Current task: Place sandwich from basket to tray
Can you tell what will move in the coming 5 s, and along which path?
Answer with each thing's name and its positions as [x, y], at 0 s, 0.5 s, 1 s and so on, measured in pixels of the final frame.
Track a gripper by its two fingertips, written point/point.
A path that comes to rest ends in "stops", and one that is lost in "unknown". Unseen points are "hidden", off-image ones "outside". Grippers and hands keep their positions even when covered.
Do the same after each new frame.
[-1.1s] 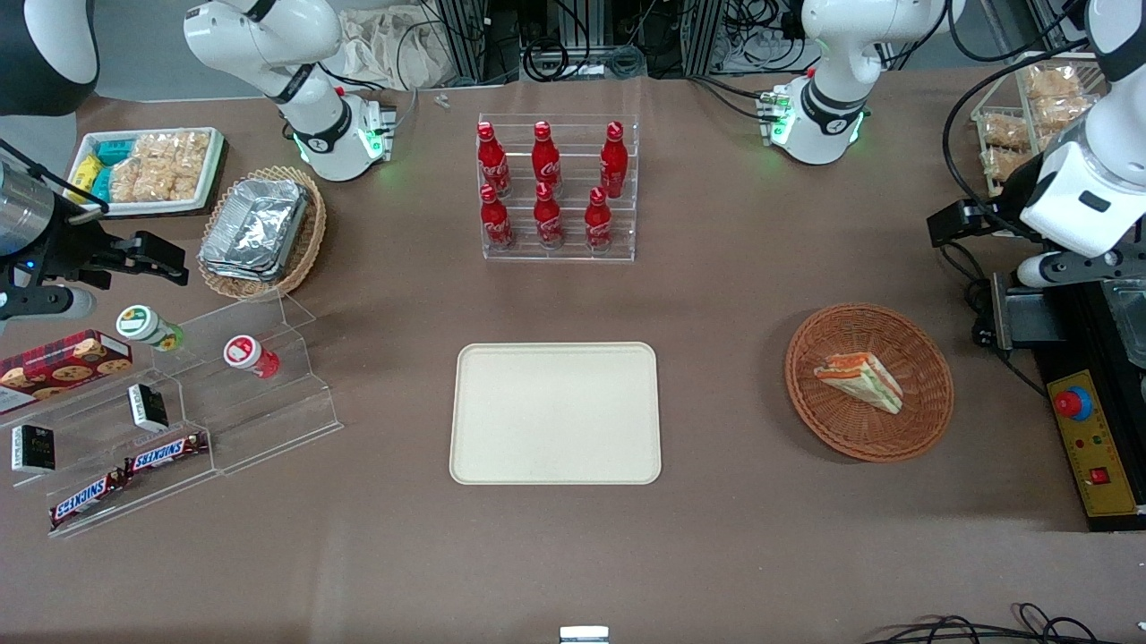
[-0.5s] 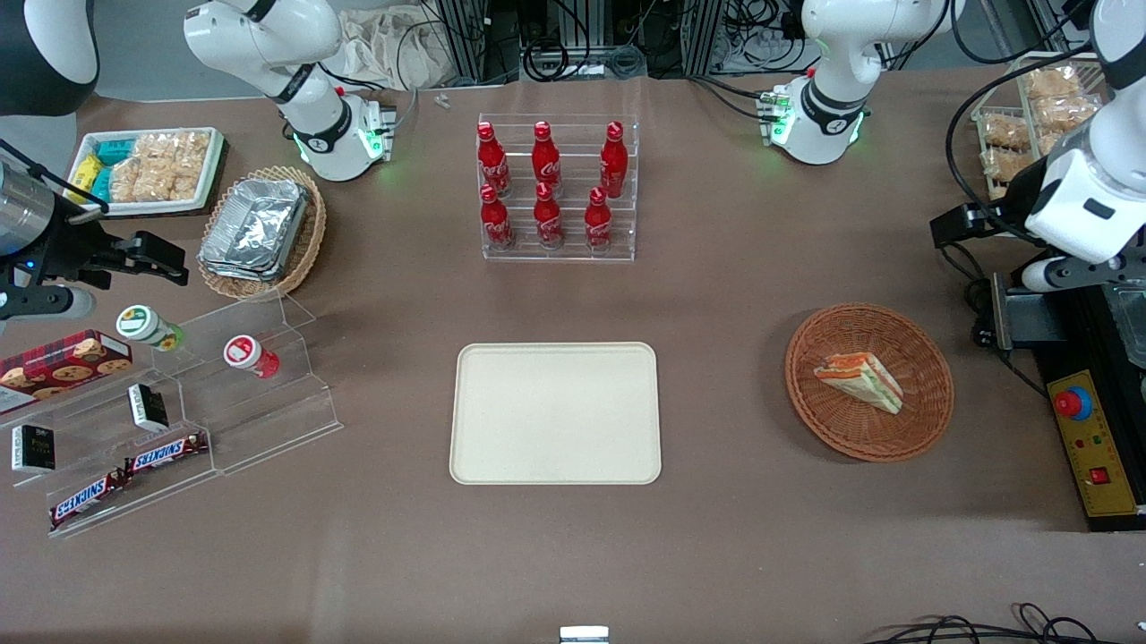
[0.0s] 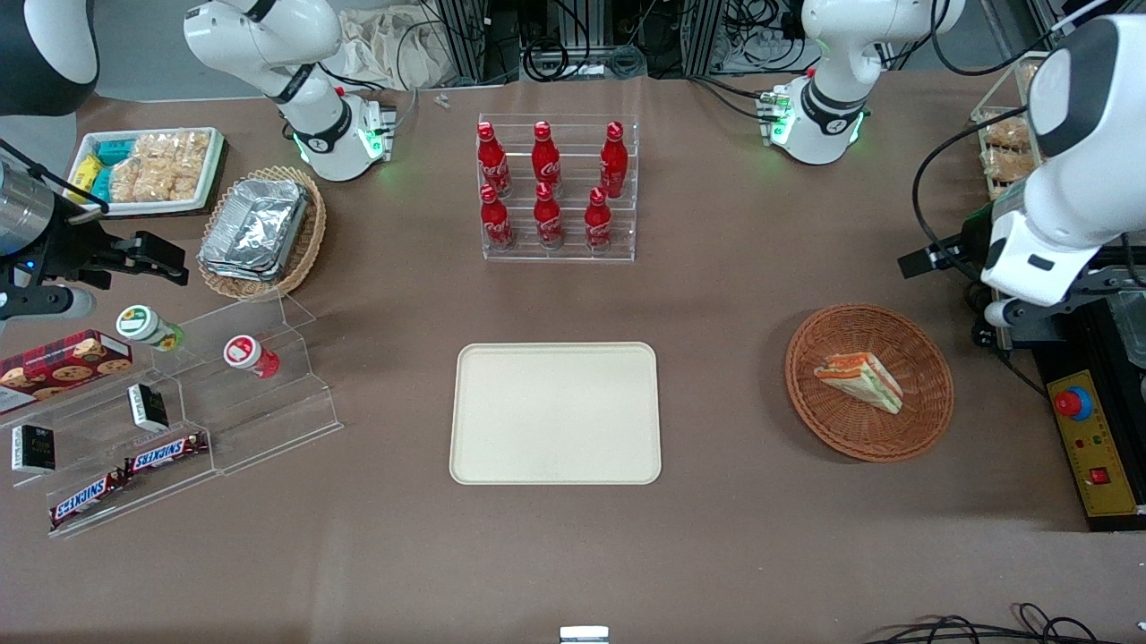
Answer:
wrapped triangular sandwich: [863, 379] [863, 379] [863, 379] [863, 379] [865, 383] [839, 377] [778, 373] [714, 384] [649, 396] [634, 399] [634, 399]
gripper: [910, 276]/[971, 255] [875, 328]/[919, 297] [855, 374]/[883, 336] [848, 398]/[870, 358] [859, 399]/[875, 368] [866, 391]/[875, 376] [748, 357]/[758, 350] [653, 364]/[663, 362] [632, 388]/[641, 387] [615, 402]/[651, 400] [672, 432]/[724, 417]

